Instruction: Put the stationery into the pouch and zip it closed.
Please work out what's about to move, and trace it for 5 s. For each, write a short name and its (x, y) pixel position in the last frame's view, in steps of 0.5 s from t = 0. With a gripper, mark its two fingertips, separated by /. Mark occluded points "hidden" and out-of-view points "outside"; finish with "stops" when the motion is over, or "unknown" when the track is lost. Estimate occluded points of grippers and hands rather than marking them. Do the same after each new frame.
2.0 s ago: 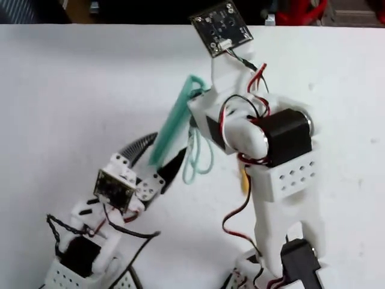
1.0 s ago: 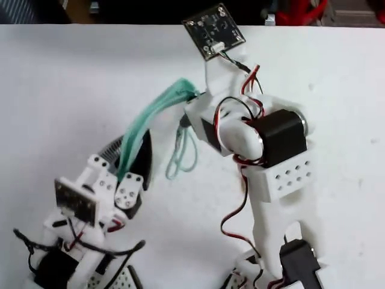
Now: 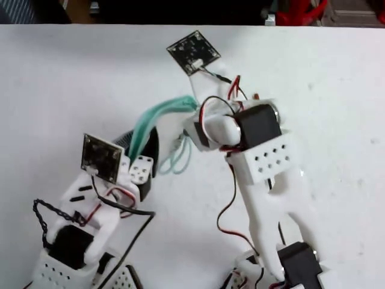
clear pouch with teal zipper: (159, 136) (159, 136) (159, 135) (159, 135) (159, 135) (159, 135) (160, 135) (158, 137) (153, 142) (149, 147) (147, 149)
left gripper: (147, 126)/(155, 126) (148, 126)/(156, 126) (148, 125)/(156, 125) (149, 125)/(156, 125) (149, 125)/(156, 125) (149, 125)/(156, 125) (149, 125)/(156, 125) (145, 127)/(153, 126) (139, 131)/(149, 129) (135, 135)/(146, 133) (132, 145)/(142, 143)
right gripper: (194, 120)/(200, 116) (193, 121)/(200, 117) (192, 123)/(199, 118) (192, 123)/(199, 119) (192, 123)/(199, 119) (192, 123)/(199, 119) (190, 124)/(201, 118) (186, 125)/(207, 114) (191, 126)/(217, 111) (201, 126)/(228, 108) (195, 134)/(225, 109)

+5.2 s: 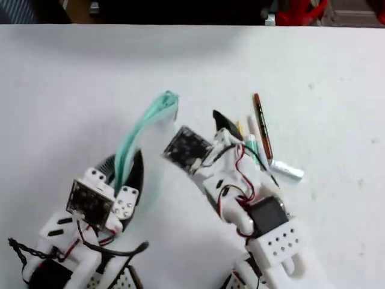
clear pouch with teal zipper: (146, 151) (153, 158) (153, 157) (150, 156) (152, 154) (155, 154) (158, 150) (162, 157) (167, 166) (167, 172) (163, 170)
left gripper: (131, 150)/(141, 149) (140, 164)/(149, 165) (142, 164)/(149, 166) (143, 163)/(149, 166) (142, 163)/(148, 166) (143, 162)/(149, 164) (144, 156)/(151, 159) (147, 160)/(153, 163) (150, 167)/(155, 171) (149, 174)/(154, 179) (148, 173)/(153, 178)
right gripper: (183, 139)/(214, 110) (193, 122)/(218, 98) (182, 126)/(207, 101) (176, 121)/(188, 109) (179, 113)/(183, 110) (183, 121)/(187, 118) (178, 133)/(182, 129) (186, 140)/(193, 132) (196, 147)/(208, 133) (197, 154)/(216, 128) (189, 146)/(202, 129)

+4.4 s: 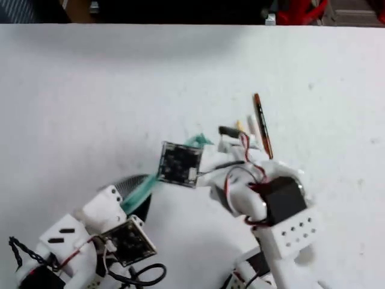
clear pouch with teal zipper: (168, 173) (163, 171) (161, 166) (169, 153) (188, 145) (189, 143) (189, 140) (190, 137) (198, 130) (206, 123) (199, 122)
left gripper: (149, 175)/(154, 179) (148, 174)/(153, 178) (146, 170)/(155, 175) (143, 156)/(169, 167) (140, 149)/(175, 159) (146, 151)/(172, 159) (153, 154)/(170, 160) (159, 156)/(169, 160) (161, 156)/(169, 160) (164, 156)/(170, 160) (160, 157)/(169, 161)
right gripper: (199, 156)/(219, 128) (191, 148)/(205, 129) (184, 139)/(193, 128) (189, 124)/(195, 119) (205, 115)/(211, 111) (193, 131)/(199, 127) (182, 147)/(187, 143) (171, 165)/(176, 160) (164, 188)/(168, 183) (156, 211)/(160, 205) (169, 170)/(175, 164)

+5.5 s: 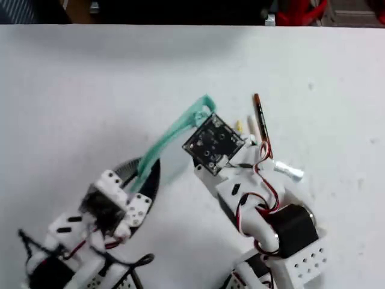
clear pouch with teal zipper: (172, 148) (164, 155) (161, 156) (168, 153) (175, 149) (176, 148) (176, 148) (177, 149) (181, 146) (181, 144) (178, 143)
left gripper: (149, 156)/(159, 158) (146, 153)/(167, 165) (141, 150)/(172, 165) (150, 152)/(171, 163) (159, 153)/(170, 161) (163, 151)/(170, 159) (163, 150)/(170, 163) (162, 151)/(169, 168) (160, 154)/(167, 166) (159, 156)/(166, 165) (157, 156)/(164, 163)
right gripper: (194, 132)/(200, 128) (191, 134)/(197, 130) (188, 137)/(194, 133) (181, 147)/(186, 143) (173, 158)/(178, 153) (159, 177)/(165, 171) (155, 191)/(161, 185) (159, 198)/(164, 192) (166, 191)/(172, 185) (173, 173)/(179, 167) (179, 148)/(185, 142)

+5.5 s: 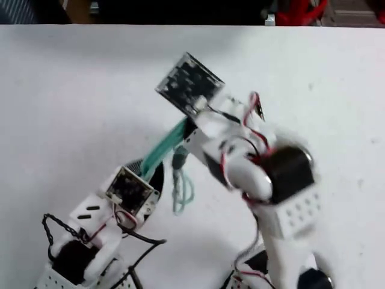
clear pouch with teal zipper: (174, 141) (172, 142) (175, 147) (173, 146) (173, 147) (176, 148) (173, 144) (150, 126) (152, 130) (152, 134) (149, 136)
left gripper: (155, 157)/(162, 161) (155, 157)/(163, 162) (158, 157)/(165, 164) (157, 157)/(165, 164) (156, 145)/(175, 159) (160, 142)/(176, 155) (163, 141)/(171, 151) (141, 138)/(151, 143) (140, 140)/(152, 143) (139, 143)/(152, 144) (136, 148)/(150, 148)
right gripper: (185, 123)/(191, 117) (179, 133)/(194, 115) (177, 144)/(197, 111) (178, 141)/(200, 112) (182, 139)/(198, 120) (180, 144)/(197, 120) (177, 149)/(198, 114) (209, 149)/(230, 126) (223, 151)/(245, 138) (234, 153)/(257, 148) (234, 156)/(255, 151)

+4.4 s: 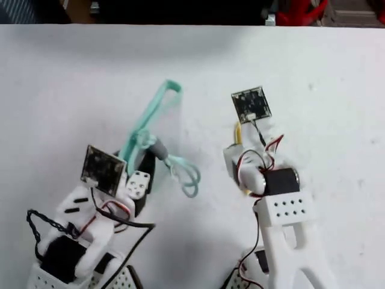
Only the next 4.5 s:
right gripper: (234, 152)/(257, 147) (234, 156)/(255, 151) (235, 157)/(254, 152) (235, 158)/(253, 154) (236, 159)/(251, 155) (237, 160)/(250, 156) (237, 160)/(250, 156) (237, 160)/(248, 156) (238, 160)/(245, 158) (238, 160)/(245, 158)

